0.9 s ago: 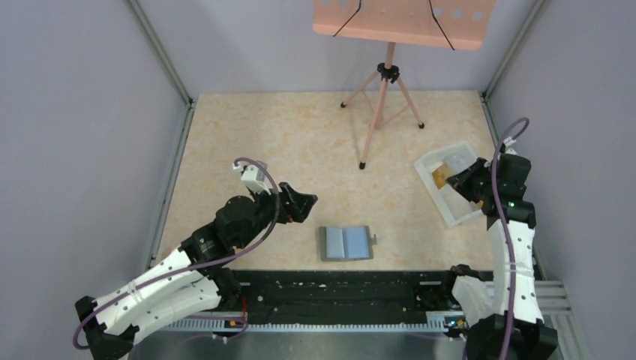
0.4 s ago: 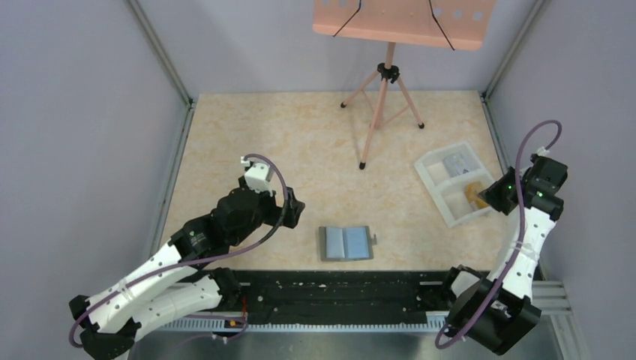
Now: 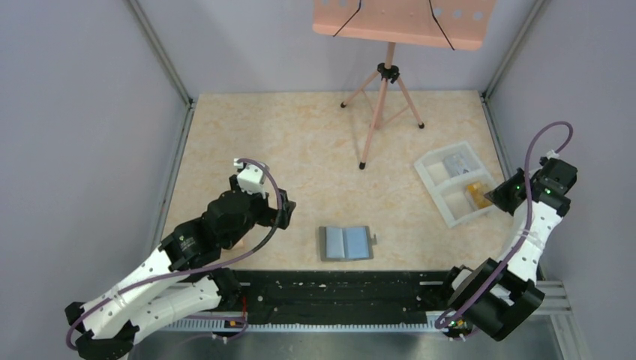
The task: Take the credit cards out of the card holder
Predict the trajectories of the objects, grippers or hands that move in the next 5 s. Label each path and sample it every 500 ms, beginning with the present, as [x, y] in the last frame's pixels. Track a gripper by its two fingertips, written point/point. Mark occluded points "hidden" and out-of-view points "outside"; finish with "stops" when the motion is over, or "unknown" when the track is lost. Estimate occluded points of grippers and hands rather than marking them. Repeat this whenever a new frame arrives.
robot's right gripper: [487, 195]/[487, 195] [487, 197]/[487, 197] [487, 197]/[487, 197] [488, 195]/[489, 196] [490, 198]/[491, 200] [500, 193]/[502, 198] [468, 188]/[468, 188] [461, 197]/[461, 197] [466, 197]/[466, 197] stops

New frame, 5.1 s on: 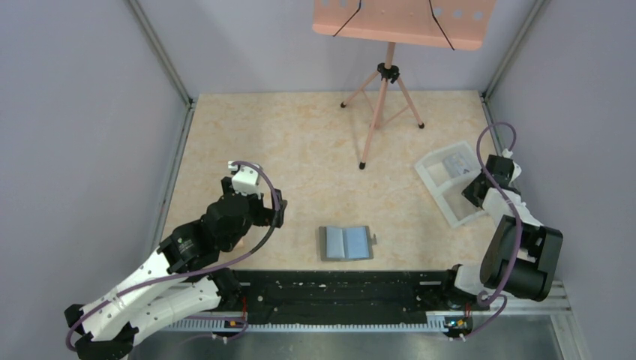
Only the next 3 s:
robot's right gripper: [468, 196]/[468, 196] [470, 197]/[470, 197] [473, 193]/[473, 193] [465, 170]/[467, 171] [392, 181]/[419, 186] [399, 186]/[423, 189] [398, 185]/[420, 188]

